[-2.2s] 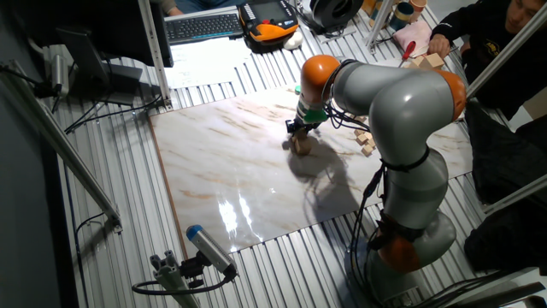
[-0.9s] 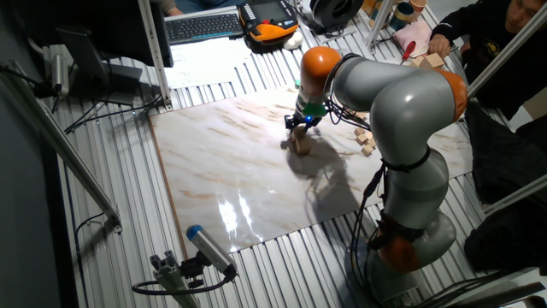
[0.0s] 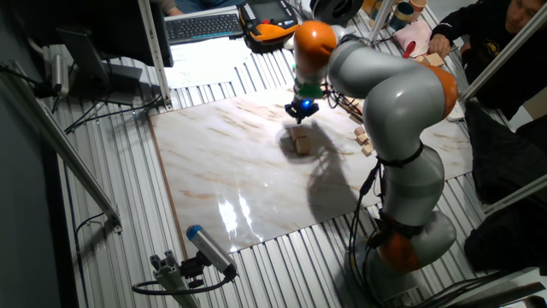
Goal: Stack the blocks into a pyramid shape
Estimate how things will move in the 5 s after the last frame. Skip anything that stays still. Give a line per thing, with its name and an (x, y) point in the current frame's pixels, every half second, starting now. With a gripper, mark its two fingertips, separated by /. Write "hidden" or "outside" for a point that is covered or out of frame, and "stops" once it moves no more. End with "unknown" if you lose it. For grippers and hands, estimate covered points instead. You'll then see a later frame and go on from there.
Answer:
gripper: (299, 119)/(299, 119) (306, 113)/(306, 113) (312, 110)/(312, 110) (317, 108)/(317, 108) (317, 108)/(317, 108) (317, 108)/(317, 108) (317, 104)/(319, 104) (318, 91)/(325, 93) (320, 83)/(327, 86) stops

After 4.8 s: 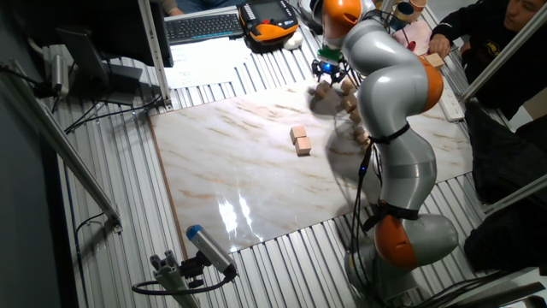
wooden cube: (323, 90) (323, 90) (323, 90) (325, 90) (325, 90) (321, 94) (312, 104) (306, 108) (306, 110) (304, 110) (297, 115)
gripper: (318, 80)/(329, 84) (318, 80)/(329, 86) (317, 81)/(331, 89) (320, 85)/(331, 90) (320, 84)/(330, 89) (315, 86)/(326, 90) (307, 96)/(318, 99) (301, 102)/(312, 104) (301, 103)/(311, 103) (299, 104)/(310, 104) (291, 110)/(302, 109)

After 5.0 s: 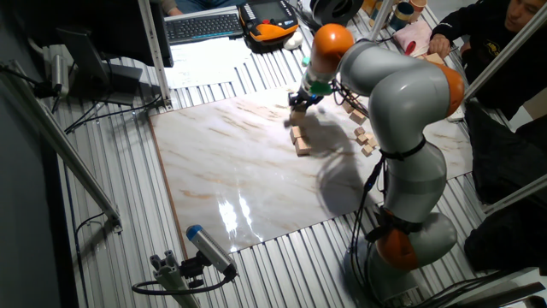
gripper: (291, 110)/(302, 109) (287, 115)/(298, 115) (288, 118)/(299, 116) (289, 120)/(300, 118) (289, 122)/(300, 120) (289, 122)/(300, 121) (289, 122)/(299, 121) (288, 123)/(299, 122) (288, 123)/(300, 122) (287, 122)/(302, 121) (293, 112)/(305, 112)

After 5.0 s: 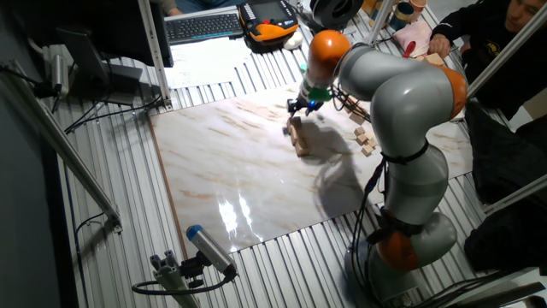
gripper: (291, 114)/(305, 113) (299, 105)/(310, 104) (303, 103)/(309, 103) (306, 103)/(306, 103) (307, 101)/(307, 101) (316, 91)/(319, 91) (325, 88)/(333, 87) (334, 91)/(345, 89) (340, 91)/(350, 89) (340, 96)/(353, 92) (340, 99)/(353, 95)

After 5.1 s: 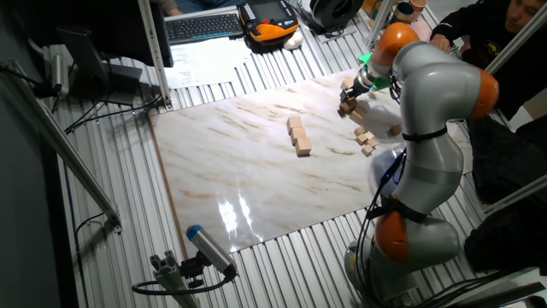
wooden cube: (349, 104) (347, 104) (344, 102) (337, 102) (328, 107) (324, 110) (323, 110) (323, 110) (315, 118) (309, 126) (306, 130)
gripper: (340, 100)/(351, 97) (340, 100)/(349, 96) (336, 96)/(345, 93) (328, 97)/(338, 95) (320, 102)/(330, 101) (315, 105)/(326, 104) (315, 106)/(325, 104) (315, 106)/(325, 104) (308, 114)/(318, 113) (300, 122)/(311, 120) (298, 125)/(309, 123)

